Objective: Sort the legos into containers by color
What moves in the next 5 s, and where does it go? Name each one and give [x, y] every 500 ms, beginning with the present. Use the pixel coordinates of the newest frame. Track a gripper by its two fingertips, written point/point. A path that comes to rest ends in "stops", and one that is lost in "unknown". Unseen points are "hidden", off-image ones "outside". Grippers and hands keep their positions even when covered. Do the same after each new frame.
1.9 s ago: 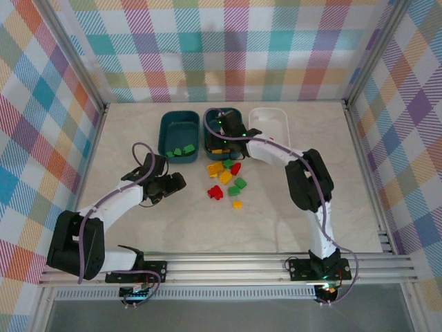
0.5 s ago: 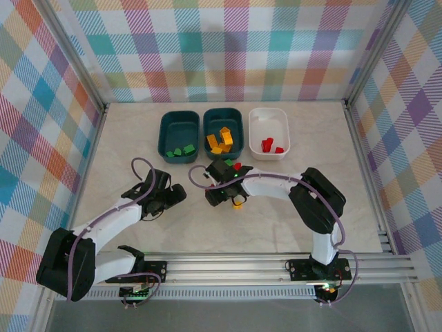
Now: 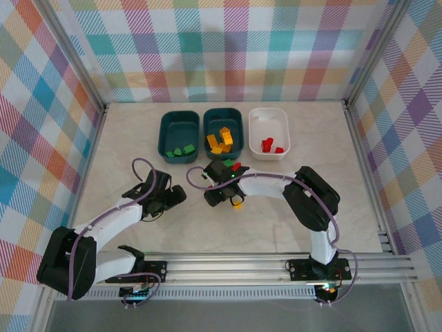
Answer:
red lego brick: hidden [211, 190] [211, 190] [211, 190] hidden hidden hidden hidden hidden [264, 131] [264, 131]
robot's left gripper: [162, 206]/[180, 196] [161, 207]/[180, 197] [182, 205]/[200, 199] [184, 202]/[204, 196] [166, 197]/[188, 188] [153, 211]/[170, 195] [153, 210]/[171, 194] [154, 210]/[171, 194] [184, 201]/[204, 194] [212, 174]/[226, 174] [222, 170]/[232, 172]
robot's right gripper: [211, 198]/[222, 190] [215, 195]/[221, 191] [251, 147]/[259, 147] [267, 138]/[279, 141] [243, 148]/[258, 148] [207, 194]/[220, 187] [203, 193]/[216, 185] [208, 179]/[217, 174] [266, 133]/[277, 134] [266, 142]/[280, 144] [273, 162]/[285, 166]

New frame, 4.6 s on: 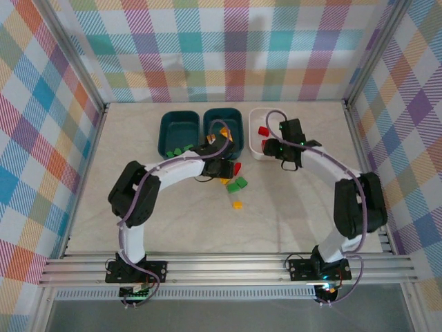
round yellow lego piece: [225, 177] hidden hidden hidden hidden hidden hidden [233, 138] stops
robot's left gripper: [215, 171]/[228, 173] [222, 170]/[233, 173] [221, 179]/[233, 183] [223, 178]/[230, 180] [224, 174]/[231, 176] [220, 136]/[227, 137] [213, 134]/[230, 135] [218, 177]/[229, 182] [223, 187]/[234, 194] [225, 188]/[232, 193] [225, 179]/[231, 183]
robot's right gripper: [269, 148]/[282, 151] [273, 160]/[286, 164] [273, 160]/[285, 164] [272, 159]/[284, 163] [273, 161]/[286, 165] [274, 163]/[286, 167] [273, 162]/[286, 166] [274, 166]/[286, 170] stops

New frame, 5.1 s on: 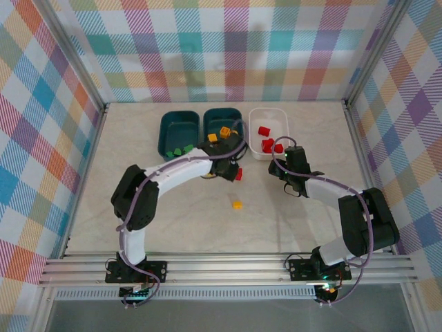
robot's left gripper: [223, 169]/[229, 172] [178, 136]/[184, 135] [174, 139]/[185, 136] [165, 156]/[185, 148] [164, 191]/[183, 180] [167, 193]/[184, 180] [164, 192]/[182, 180] [155, 201]/[172, 185] [151, 212]/[168, 195] [156, 213]/[172, 197] [169, 207]/[186, 193]
robot's right gripper: [274, 166]/[286, 170] [273, 166]/[286, 170] [272, 167]/[285, 172] [275, 160]/[291, 164] [280, 164]/[296, 168] [281, 166]/[291, 168] [284, 168]/[290, 170] [235, 153]/[241, 153] [194, 141]/[199, 140] [185, 144]/[197, 141] [222, 162]/[237, 160]

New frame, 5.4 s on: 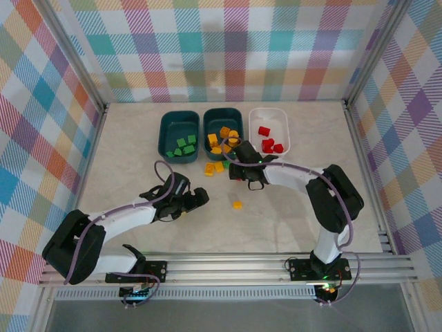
red sloped lego brick: [238, 174] hidden hidden hidden [272, 135] stops
yellow lego brick: [209, 169] [209, 169] [209, 169] [209, 169] hidden hidden hidden hidden hidden [223, 144] [223, 144]
robot's left gripper: [185, 208]/[205, 199] [185, 208]/[204, 199] [184, 208]/[204, 199] [180, 196]/[201, 190] [198, 172]/[212, 171] [200, 170]/[212, 170] [200, 170]/[206, 170] [220, 138]/[226, 139] [216, 138]/[231, 139] [176, 170]/[199, 166] [158, 206]/[181, 198]
robot's right gripper: [234, 172]/[249, 172] [238, 174]/[243, 174] [244, 158]/[249, 158] [269, 135]/[280, 138] [270, 157]/[283, 161] [268, 166]/[280, 170] [268, 165]/[280, 169] [268, 167]/[280, 170] [257, 172]/[269, 174] [231, 190]/[247, 189] [231, 203]/[242, 202]

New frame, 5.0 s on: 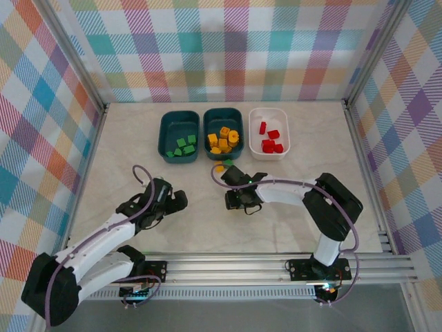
yellow lego brick: [219, 167] [219, 167] [219, 167] [219, 167] [219, 167] hidden hidden [212, 178] hidden hidden hidden
robot's left gripper: [158, 206]/[181, 198] [157, 209]/[179, 201] [163, 217]/[184, 207] [163, 216]/[184, 207] [163, 216]/[184, 206] [163, 214]/[184, 204] [163, 214]/[184, 204] [163, 214]/[184, 204] [161, 213]/[182, 202] [162, 214]/[183, 204] [164, 216]/[185, 206]
robot's right gripper: [231, 203]/[242, 202] [234, 201]/[240, 200] [221, 162]/[228, 161] [229, 136]/[241, 135] [220, 157]/[231, 155] [210, 169]/[221, 166] [205, 172]/[216, 169] [202, 177]/[215, 172] [207, 177]/[217, 174] [211, 156]/[218, 154] [225, 129]/[239, 126]

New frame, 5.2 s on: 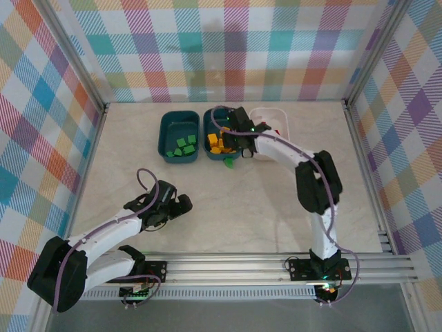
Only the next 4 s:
green lego brick: [229, 163] hidden hidden hidden hidden hidden [182, 150] stops
robot's left gripper: [165, 215]/[186, 205] [165, 212]/[186, 202] [164, 213]/[185, 202] [158, 212]/[179, 201] [156, 214]/[175, 199] [158, 212]/[176, 197] [136, 192]/[152, 176] [141, 170]/[165, 163] [131, 177]/[156, 172]
robot's right gripper: [227, 140]/[242, 137] [223, 166]/[237, 165] [226, 163]/[232, 163] [223, 169]/[229, 168] [188, 147]/[193, 146] [190, 150]/[205, 145] [226, 157]/[250, 151] [272, 159]/[298, 154] [280, 163]/[304, 157]

